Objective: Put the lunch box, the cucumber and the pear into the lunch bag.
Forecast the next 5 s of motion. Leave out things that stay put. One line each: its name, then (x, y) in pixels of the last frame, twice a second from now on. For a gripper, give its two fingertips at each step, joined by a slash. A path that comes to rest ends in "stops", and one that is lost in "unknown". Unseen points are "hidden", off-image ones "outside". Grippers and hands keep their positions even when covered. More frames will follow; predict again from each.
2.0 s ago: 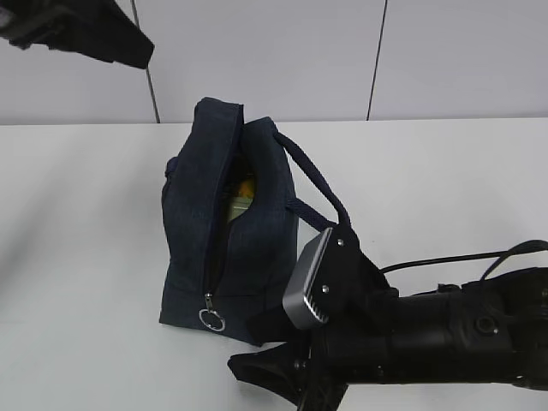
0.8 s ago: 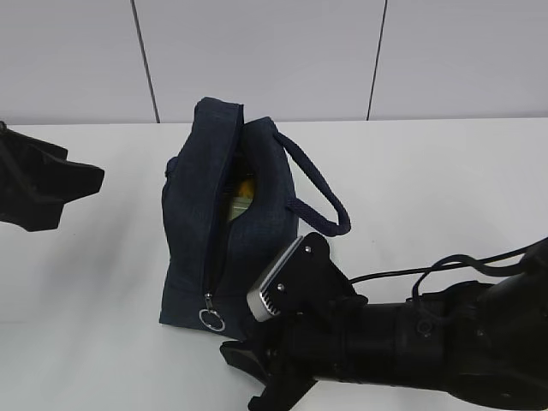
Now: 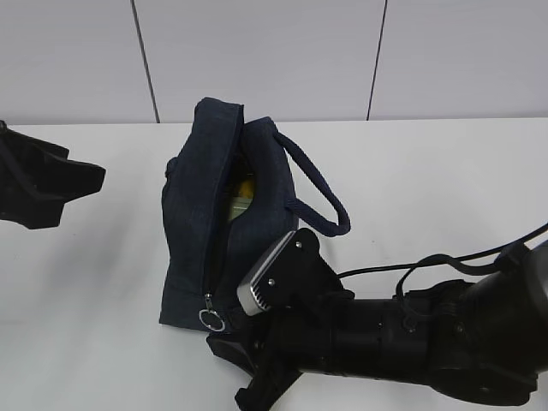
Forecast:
dark blue lunch bag: (233, 224) (233, 224) (233, 224) (233, 224) (233, 224) (227, 224) (224, 224) (222, 223) (222, 223) (225, 221) (228, 220)
robot's left gripper: (78, 164)/(103, 177) (78, 164)/(103, 177) (78, 164)/(103, 177) (84, 173)/(108, 187) (85, 174)/(108, 188) (85, 175)/(109, 189) (98, 195)/(120, 209) (145, 205)/(163, 219) (175, 224)/(177, 225) (179, 226)/(179, 226) (180, 231)/(181, 231)
robot's right gripper: (213, 344)/(229, 320) (206, 338)/(221, 317) (214, 329)/(214, 329) (211, 318)/(211, 318) (204, 300)/(204, 300) (199, 239)/(199, 239) (195, 184)/(195, 184) (198, 180)/(198, 180) (199, 180)/(199, 180) (201, 131)/(201, 131) (228, 96)/(228, 96)

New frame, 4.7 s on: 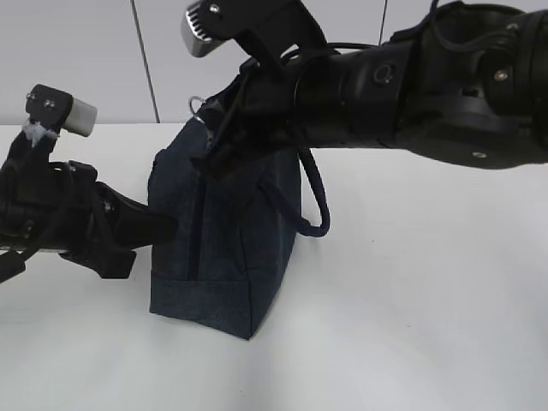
robot's left gripper: (180, 229)/(180, 229) (182, 231)/(182, 232) (183, 234)/(183, 234) (183, 235)/(183, 235) (183, 236)/(183, 236) (182, 235)/(183, 236) (182, 236)/(183, 237) (169, 234)/(189, 254) (91, 238)/(117, 252) outside outside
robot's right gripper: (211, 110)/(211, 110) (248, 82)/(248, 82) (263, 89)/(263, 89) (276, 90)/(276, 90) (286, 115)/(286, 115) (275, 138)/(275, 138) (270, 136)/(274, 139) (257, 116)/(291, 137) (332, 87)/(369, 91) (343, 126)/(384, 113) (513, 253)/outside

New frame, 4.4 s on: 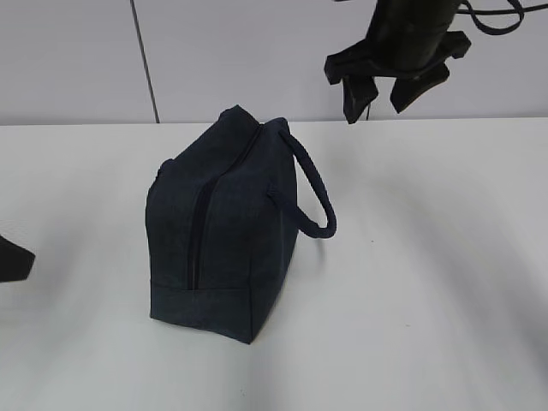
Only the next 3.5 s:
robot's left gripper: outside/(23, 267) outside outside stops
robot's right gripper: (348, 117)/(389, 106) (464, 219)/(511, 195) outside stops

